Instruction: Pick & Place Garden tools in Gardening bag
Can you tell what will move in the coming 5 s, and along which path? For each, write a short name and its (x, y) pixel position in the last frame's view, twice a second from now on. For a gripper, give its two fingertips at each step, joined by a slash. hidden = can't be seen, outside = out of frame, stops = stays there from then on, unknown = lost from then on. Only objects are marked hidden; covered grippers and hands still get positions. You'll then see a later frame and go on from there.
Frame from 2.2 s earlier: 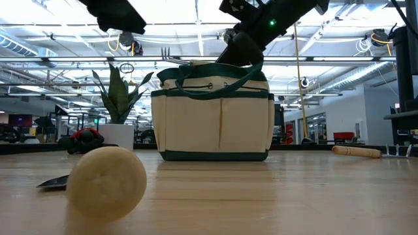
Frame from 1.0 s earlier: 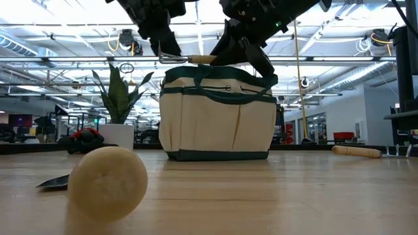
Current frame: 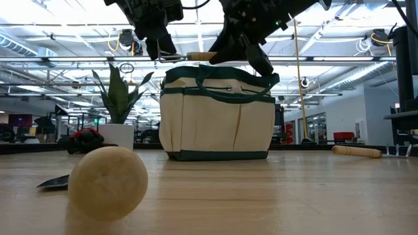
wooden-handled hand rake: (198, 55) (197, 54) (198, 54) (200, 54) (199, 51) (197, 48) (196, 45) (196, 41) (197, 41) (197, 47) (199, 21)
robot's left gripper: (176, 63)/(174, 54) (173, 59)/(171, 52) (172, 56)/(172, 55) (173, 57)/(172, 53) (177, 62)/(174, 52) (174, 65)/(172, 60) (175, 65)/(173, 60) (173, 67)/(172, 65) (171, 70)/(171, 68) (171, 71)/(172, 69) (176, 43)/(177, 42)
robot's right gripper: (212, 60)/(211, 56) (212, 60)/(211, 55) (213, 60)/(212, 55) (214, 59)/(213, 54) (211, 52)/(210, 47) (209, 48)/(208, 43) (209, 50)/(208, 42) (209, 52)/(209, 44) (222, 60)/(223, 48) (243, 27)/(245, 17) (251, 15)/(255, 7)

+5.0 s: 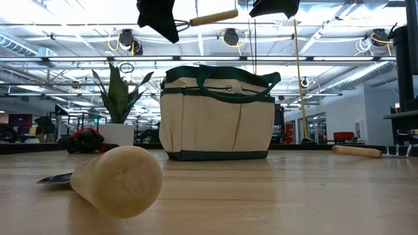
wooden-handled hand rake: (199, 21) (206, 52) (213, 78) (220, 71) (224, 58) (225, 58) (226, 67) (227, 75) hidden hidden hidden
robot's left gripper: (176, 43)/(177, 42) (172, 81)/(173, 81) (183, 91)/(184, 91) (183, 84)/(184, 84) (188, 72)/(189, 72) (200, 55)/(200, 57) (187, 53)/(187, 55) (202, 62)/(202, 65) (206, 76)/(204, 79) (205, 85)/(203, 88) (197, 82)/(191, 88)
robot's right gripper: (251, 15)/(255, 7) (254, 25)/(257, 16) (262, 47)/(264, 38) (266, 57)/(268, 47) (261, 61)/(261, 53) (261, 64)/(260, 56) (260, 64)/(259, 57) stops

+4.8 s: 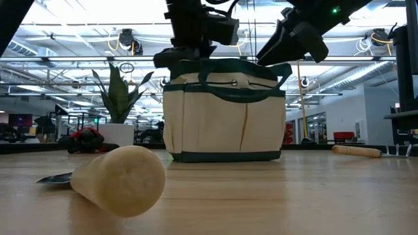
robot's left gripper: (202, 85)/(197, 90) (197, 66)/(191, 73) (177, 28)/(174, 33) (150, 45)/(150, 48) (171, 73)/(172, 74) (172, 84)/(173, 85) (172, 85)/(173, 86) (172, 85)/(173, 86) (173, 84)/(173, 85) (179, 78)/(181, 79) (184, 69)/(186, 69)
robot's right gripper: (260, 64)/(259, 58) (249, 49)/(250, 48) (226, 35)/(227, 38) (212, 58)/(213, 59) (218, 83)/(219, 83) (218, 93)/(219, 92) (218, 93)/(218, 93) (223, 82)/(223, 82) (228, 67)/(228, 67) (228, 75)/(228, 75) (228, 76)/(230, 76)

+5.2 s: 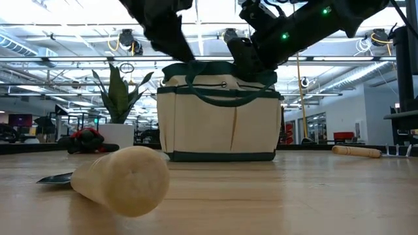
wooden-handled hand rake: (371, 152) (371, 152) (371, 152) (371, 152) (371, 152) (371, 152) (371, 152) (371, 152) (370, 153) (367, 152) (332, 123)
robot's left gripper: (193, 63)/(195, 60) (194, 63)/(196, 60) (187, 70)/(187, 67) (185, 71)/(185, 69) (184, 72)/(184, 70) (183, 72)/(183, 71) (183, 72)/(183, 70) (184, 72)/(183, 71) (184, 72)/(183, 71) (180, 74)/(179, 74) (173, 79)/(172, 78)
robot's right gripper: (229, 76)/(230, 76) (225, 72)/(228, 71) (225, 66)/(231, 64) (234, 50)/(239, 50) (276, 68)/(280, 69) (338, 107)/(334, 106) (368, 134)/(364, 133) (359, 145)/(356, 145) (360, 160)/(357, 159) (351, 157)/(350, 156) (311, 123)/(310, 122)

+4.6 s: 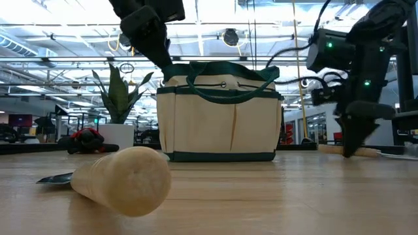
wooden-handled hand rake: (366, 152) (324, 115) (283, 72) (244, 37) (220, 27) hidden hidden hidden hidden hidden hidden
beige and green gardening bag: (219, 112) (219, 112) (219, 112) (219, 112) (219, 112) (224, 112) (230, 113) (235, 114) stops
robot's left gripper: (176, 77)/(175, 76) (172, 80)/(171, 79) (170, 64)/(170, 63) (163, 46)/(164, 45) (162, 48)/(162, 47) (157, 42)/(158, 42) (154, 44)/(154, 44) (154, 44)/(154, 43) (152, 46)/(152, 45) stops
robot's right gripper: (344, 152)/(343, 151) (303, 114)/(302, 113) (270, 66)/(270, 65) (232, 28)/(233, 27) (202, 16)/(204, 15) (199, 47)/(201, 46) (217, 82)/(218, 81) (220, 117)/(219, 115) (216, 123)/(215, 121) (216, 124)/(214, 120) (211, 106)/(210, 104)

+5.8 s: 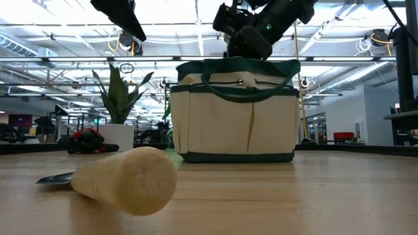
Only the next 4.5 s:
wooden-handled trowel: (110, 181) (110, 181) (110, 181) (110, 181) (110, 181) (111, 181) (111, 181) (115, 177) (123, 172) (134, 170)
robot's left gripper: (146, 40)/(144, 38) (141, 35)/(136, 30) (132, 35)/(121, 28) (119, 34)/(101, 23) (135, 63)/(111, 56) (138, 74)/(102, 70) (118, 121)/(63, 135) (164, 148)/(127, 172) (182, 173)/(155, 190) (168, 187)/(154, 195)
robot's right gripper: (214, 88)/(214, 88) (216, 58)/(215, 63) (227, 34)/(220, 43) (232, 27)/(224, 38) (231, 27)/(223, 38) (224, 35)/(217, 45) (217, 27)/(212, 39) (217, 26)/(212, 38) (222, 31)/(215, 43) (224, 34)/(217, 45)

